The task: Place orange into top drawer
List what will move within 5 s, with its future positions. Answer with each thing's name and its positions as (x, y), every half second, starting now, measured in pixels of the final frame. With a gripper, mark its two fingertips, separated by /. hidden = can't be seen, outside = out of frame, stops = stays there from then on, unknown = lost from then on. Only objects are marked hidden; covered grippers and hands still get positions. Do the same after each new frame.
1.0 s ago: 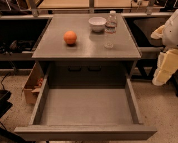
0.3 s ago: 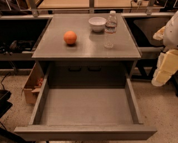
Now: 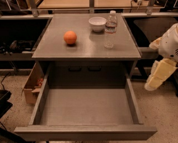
white robot gripper with yellow fingers: (148, 88)/(150, 46) (128, 86)/(133, 50) (109, 74)/(117, 43) (104, 73)/(113, 42) (89, 67)/(102, 39) (71, 57)/(87, 30) (63, 52)/(80, 26) (59, 48)/(77, 24) (56, 44)/(74, 22) (60, 44)/(73, 27) (63, 43)/(71, 32)

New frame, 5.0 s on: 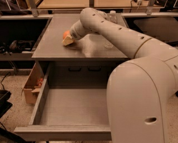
orange fruit: (70, 37) (72, 31) (76, 28) (83, 45) (90, 71) (90, 91) (88, 101) (88, 101) (89, 106) (81, 105) (83, 107)
white robot gripper with yellow fingers: (63, 43)/(71, 32) (66, 37)/(74, 26) (70, 35)/(78, 22) (76, 52)/(84, 38) (84, 80)/(90, 64) (84, 99)/(89, 83) (82, 109)/(87, 94) (82, 109)/(88, 93) (81, 109)/(87, 94) (83, 115)/(90, 88) (82, 116)/(90, 86)

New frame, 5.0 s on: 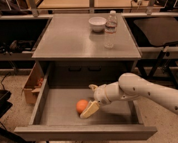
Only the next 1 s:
orange fruit: (83, 107) (87, 106) (83, 107)
white robot gripper with yellow fingers: (82, 116)/(90, 86) (87, 109)/(94, 81) (99, 101)/(106, 73)

